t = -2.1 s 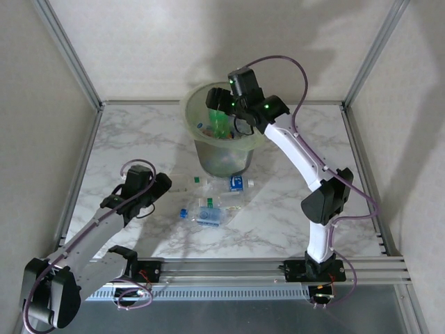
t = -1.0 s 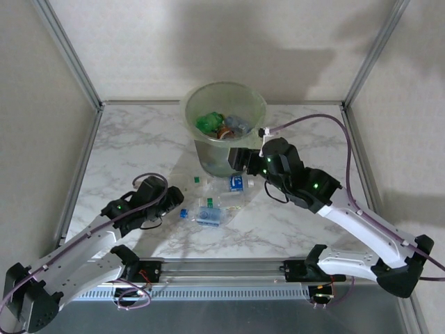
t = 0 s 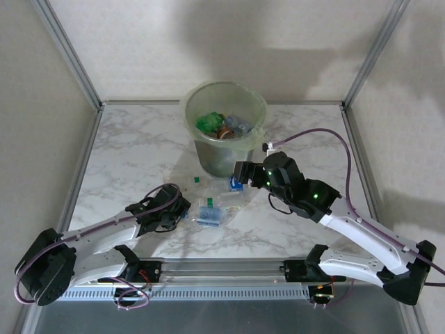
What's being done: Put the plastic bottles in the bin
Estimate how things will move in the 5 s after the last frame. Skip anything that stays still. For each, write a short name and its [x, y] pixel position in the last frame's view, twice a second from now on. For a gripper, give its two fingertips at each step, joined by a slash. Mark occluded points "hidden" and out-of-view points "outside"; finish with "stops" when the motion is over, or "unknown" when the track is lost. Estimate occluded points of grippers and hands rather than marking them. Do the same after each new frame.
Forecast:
clear bottle with blue cap: [204, 216] [205, 216] [203, 203] [201, 186] [206, 160] [221, 117] [232, 88] [232, 98] [231, 112] stops
robot's left gripper: [179, 216]/[186, 205] [182, 214]/[188, 207] [182, 211]/[186, 204] [180, 176]/[184, 170] [172, 138]/[176, 133] [188, 84]/[194, 78] [209, 80]/[215, 74] [205, 92]/[217, 81] [192, 84]/[213, 67] [149, 136]/[168, 123] [164, 184]/[177, 173]
robot's right gripper: [238, 165]/[260, 166] [236, 166]/[257, 167] [235, 166]/[257, 167] [236, 157]/[257, 159] [246, 151]/[266, 154] [250, 157]/[270, 161] [249, 161]/[270, 165] [251, 162]/[272, 166] [248, 163]/[271, 167] [230, 183]/[252, 184] [231, 188]/[251, 190]

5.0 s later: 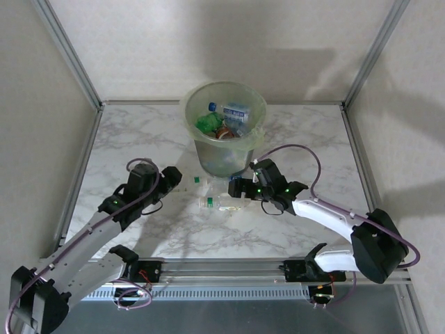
clear bottle with green neck band: [222, 202] [222, 202] [222, 202] [220, 204] [218, 205] [215, 207] [211, 207] [208, 204] [206, 199] [206, 182] [207, 176]
robot's left gripper: [165, 184]/[177, 173] [180, 202]/[190, 191] [193, 208]/[203, 197] [195, 209]/[204, 197] [196, 205]/[205, 193] [198, 202]/[204, 194] [197, 201]/[204, 193] [198, 200]/[203, 194] [197, 187]/[202, 181] [197, 164]/[203, 159] [196, 157]/[202, 151]
robot's right gripper: [231, 188]/[251, 190] [230, 193]/[248, 195] [228, 194]/[245, 197] [224, 200]/[239, 202] [220, 209]/[235, 209] [220, 207]/[235, 208] [226, 199]/[242, 199] [227, 198]/[244, 198] [226, 187]/[243, 187] [218, 172]/[239, 168] [199, 178]/[226, 166]

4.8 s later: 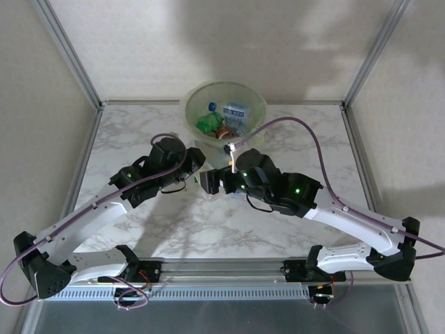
clear bottle with green neck band: [207, 178] [207, 174] [206, 173] [205, 172] [226, 126] [226, 102] [224, 117] [227, 128] stops
robot's left gripper: [196, 161]/[202, 155] [195, 157]/[202, 152] [194, 156]/[200, 151] [193, 156]/[200, 150] [169, 129]/[185, 111] [147, 145]/[165, 129] [144, 159]/[162, 143] [151, 176]/[165, 160] [157, 186]/[167, 169] [167, 192]/[175, 174] [170, 188]/[178, 170]
robot's right gripper: [203, 174]/[229, 165] [197, 187]/[222, 173] [200, 185]/[220, 174] [201, 184]/[216, 176] [216, 158]/[231, 153] [224, 102]/[239, 102] [208, 113]/[230, 112] [202, 113]/[225, 111] [206, 168]/[229, 161] [214, 177]/[237, 172] [215, 180]/[238, 175]

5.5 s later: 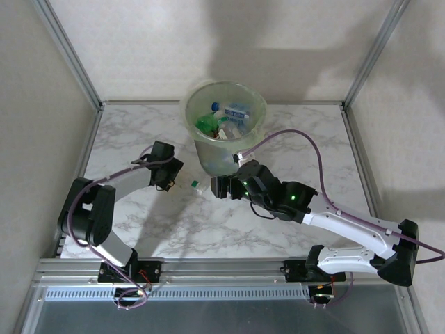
clear bottle with green neck band: [185, 180] [183, 179] [182, 170] [184, 161] [186, 153] [187, 149] [189, 149] [206, 107] [223, 97] [231, 100] [231, 109]
robot's left gripper: [170, 181]/[178, 167] [169, 179]/[177, 167] [167, 167]/[174, 156] [169, 153]/[173, 143] [175, 146]/[176, 137] [176, 141]/[175, 134] [176, 145]/[175, 133] [157, 137]/[161, 123] [155, 149]/[161, 133] stops
robot's right gripper: [215, 180]/[238, 176] [218, 180]/[240, 176] [213, 178]/[235, 174] [196, 177]/[216, 173] [194, 169]/[212, 168] [192, 170]/[203, 169] [194, 169]/[202, 168] [210, 131]/[219, 130] [232, 109]/[242, 109] [235, 116]/[245, 115] [224, 121]/[247, 117]

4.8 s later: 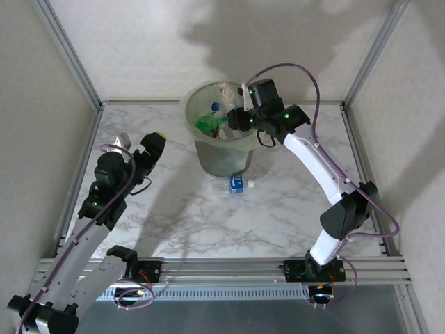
clear bottle with green neck band: [229, 103] [235, 117] [237, 116] [237, 118] [237, 118] stops
robot's left gripper: [154, 151]/[163, 135] [154, 152]/[163, 136] [153, 153]/[162, 138] [152, 154]/[161, 139] [152, 156]/[162, 141] [163, 173]/[168, 158] [167, 184]/[171, 169] stops
robot's right gripper: [232, 119]/[243, 117] [227, 117]/[250, 114] [249, 113]/[264, 112] [229, 108]/[240, 108] [228, 106]/[243, 106] [257, 156]/[270, 158] [250, 179]/[260, 184] [248, 176]/[257, 183] [247, 179]/[255, 186] [245, 177]/[252, 184] [244, 179]/[250, 185]

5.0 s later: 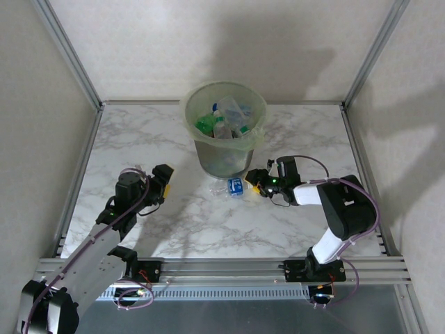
blue-label bottle with white cap: [229, 188] [228, 183] [225, 183] [220, 153] [216, 123] [213, 103] [214, 122] [214, 126] stops
robot's left gripper: [168, 184]/[172, 169] [168, 185]/[173, 170] [164, 164]/[174, 151] [174, 159]/[188, 150] [164, 154]/[176, 143] [165, 165]/[178, 151] [163, 165]/[175, 150] [162, 164]/[175, 150] [158, 165]/[171, 149] [136, 149]/[153, 132] [104, 168]/[124, 153]
robot's right gripper: [244, 179]/[250, 185] [245, 177]/[248, 181] [242, 174]/[246, 177] [245, 151]/[249, 153] [252, 97]/[256, 100] [233, 94]/[240, 96] [223, 100]/[242, 104] [207, 99]/[218, 99] [209, 118]/[222, 117] [259, 147]/[288, 149] [309, 162]/[332, 176]

